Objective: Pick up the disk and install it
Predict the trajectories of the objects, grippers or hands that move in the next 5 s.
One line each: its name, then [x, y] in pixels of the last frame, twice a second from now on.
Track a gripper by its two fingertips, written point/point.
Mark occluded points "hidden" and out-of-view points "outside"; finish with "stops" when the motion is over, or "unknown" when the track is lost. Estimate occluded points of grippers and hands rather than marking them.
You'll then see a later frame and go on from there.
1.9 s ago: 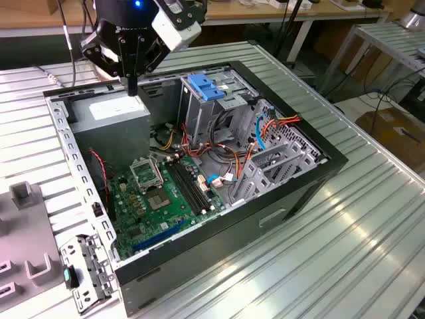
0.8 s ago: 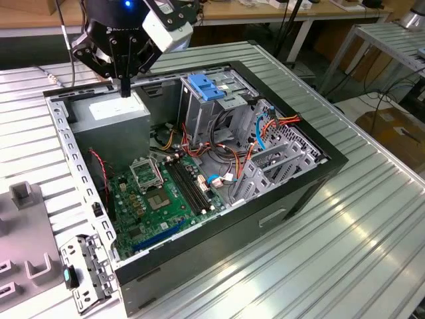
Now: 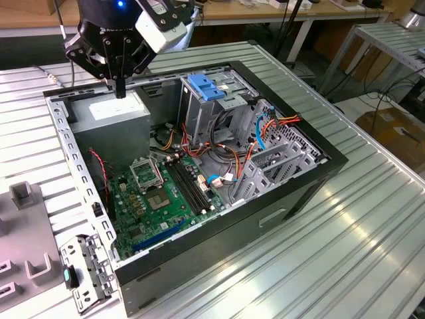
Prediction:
gripper: [122, 97]/[122, 97] [120, 98]/[120, 98] [118, 98]/[117, 98] [116, 99]/[116, 99] [114, 99]/[113, 99] [112, 100]/[112, 100] [110, 100]/[109, 100] [108, 100]/[108, 101] [106, 101]/[105, 101] [104, 101]/[103, 102] [102, 102]/[102, 102]

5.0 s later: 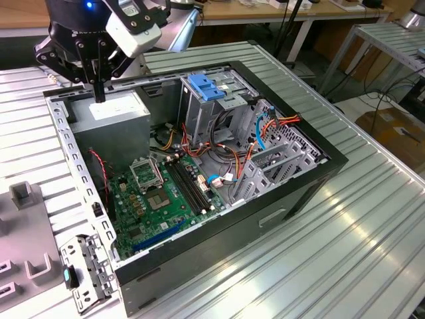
gripper: [102, 102]/[102, 102] [101, 102]/[100, 102] [99, 102]/[99, 103] [99, 103]/[98, 103] [98, 103]/[98, 103] [97, 103]/[97, 103] [97, 103]/[96, 103] stops

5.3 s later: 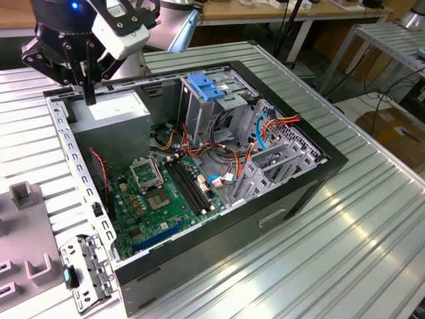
gripper: [93, 104]/[93, 104] [92, 104]/[92, 104] [91, 104]/[91, 104] [90, 105]/[89, 105] [89, 105]/[88, 105] [88, 105]/[87, 105] [86, 106]/[85, 106] [79, 107]/[78, 107] [73, 108]/[73, 108] [69, 109]/[68, 109] [65, 110]/[64, 110]

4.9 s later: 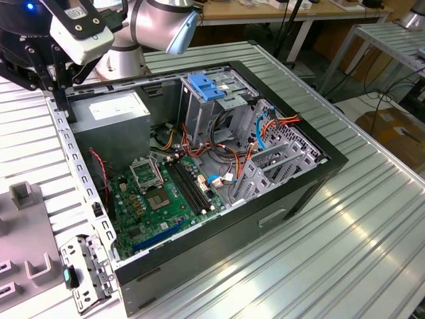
gripper: [66, 110]/[66, 110] [61, 111]/[61, 111] [58, 112]/[57, 112] [53, 113]/[52, 113] [49, 114]/[48, 114] [45, 114]/[45, 115] [42, 115]/[41, 115] [37, 116]/[37, 116] [33, 117]/[33, 117] [29, 118]/[29, 118] [24, 119]/[24, 119]

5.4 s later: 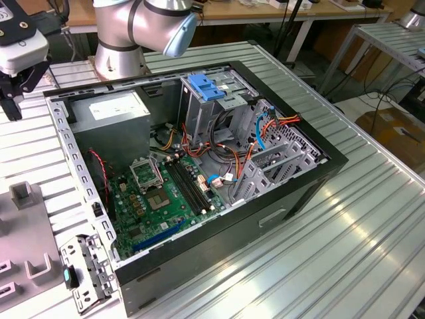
gripper: [20, 120]/[20, 120] [15, 121]/[14, 121] [10, 122]/[9, 122] [5, 123]/[4, 123] outside outside outside outside outside outside outside

